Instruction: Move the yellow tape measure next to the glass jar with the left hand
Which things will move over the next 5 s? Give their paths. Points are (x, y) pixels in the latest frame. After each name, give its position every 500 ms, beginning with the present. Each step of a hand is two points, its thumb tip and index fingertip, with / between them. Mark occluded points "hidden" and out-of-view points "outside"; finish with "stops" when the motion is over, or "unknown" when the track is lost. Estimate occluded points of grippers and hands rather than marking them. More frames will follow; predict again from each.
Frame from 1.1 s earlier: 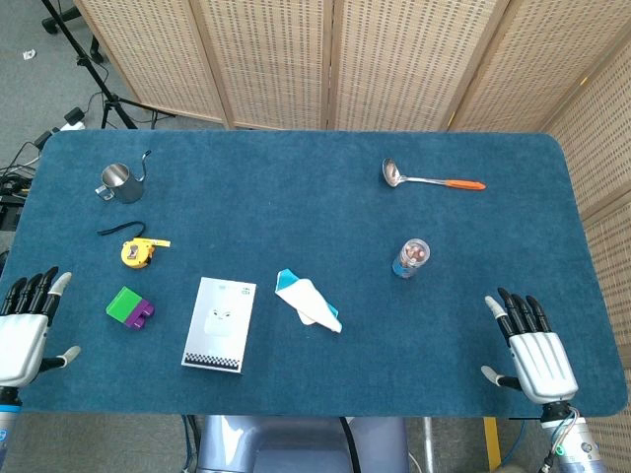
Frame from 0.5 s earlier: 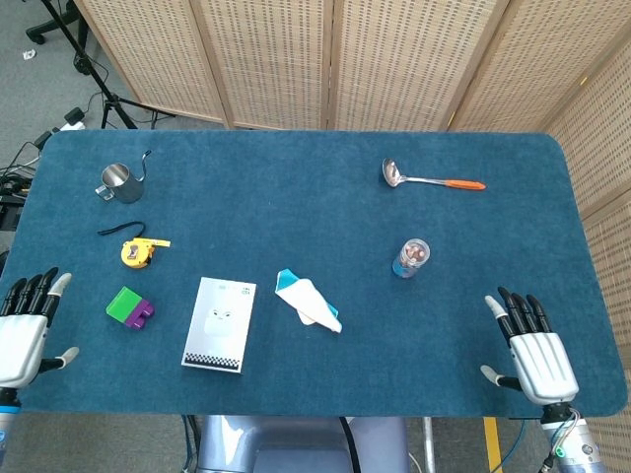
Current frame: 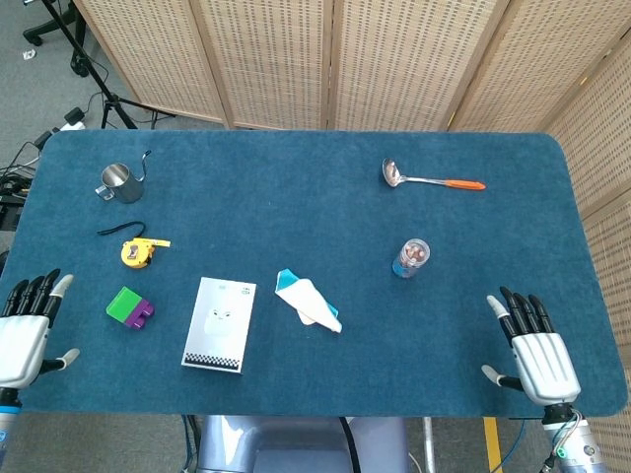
yellow tape measure: (137, 252) (137, 252) (137, 252) (137, 252) (137, 252) (137, 252) (137, 252) (138, 252) (141, 248) (149, 235) (165, 218)
left robot hand: (77, 351)/(71, 277) (77, 339)/(73, 264) (72, 305)/(73, 231) (76, 275)/(82, 209) (97, 272)/(104, 219) (111, 276)/(120, 231) (124, 273)/(133, 231) (132, 272)/(141, 235) (138, 264)/(146, 231) (147, 252)/(153, 217) (161, 235)/(169, 199)

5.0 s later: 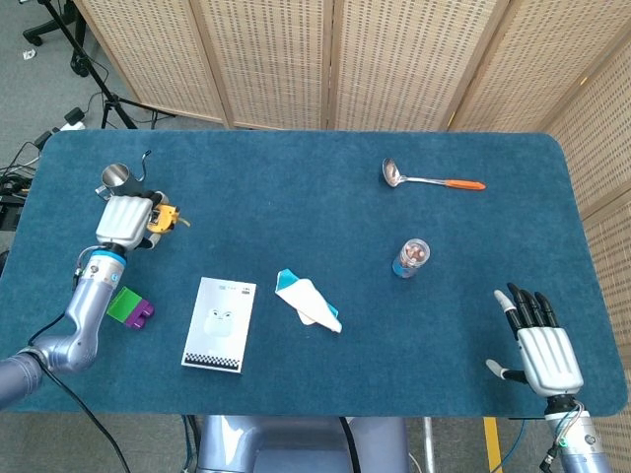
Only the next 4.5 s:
yellow tape measure: (162, 219) (213, 203) (274, 207) (315, 226) (350, 243) (358, 255) (356, 264) stops
left robot hand: (158, 236)/(166, 200) (207, 221)/(217, 184) (268, 224)/(280, 187) (309, 242)/(322, 205) (343, 257)/(358, 221) (351, 270)/(366, 234) (341, 272)/(358, 229) (320, 257)/(340, 202) (235, 221)/(251, 161) (138, 266)/(147, 202)
right robot hand: (487, 362)/(496, 292) (492, 358)/(502, 288) (496, 355)/(508, 285) (501, 352)/(517, 282) (505, 350)/(522, 281) (506, 348)/(523, 279) (504, 349)/(522, 279) (503, 350)/(520, 280) (499, 352)/(513, 282) (497, 352)/(511, 283)

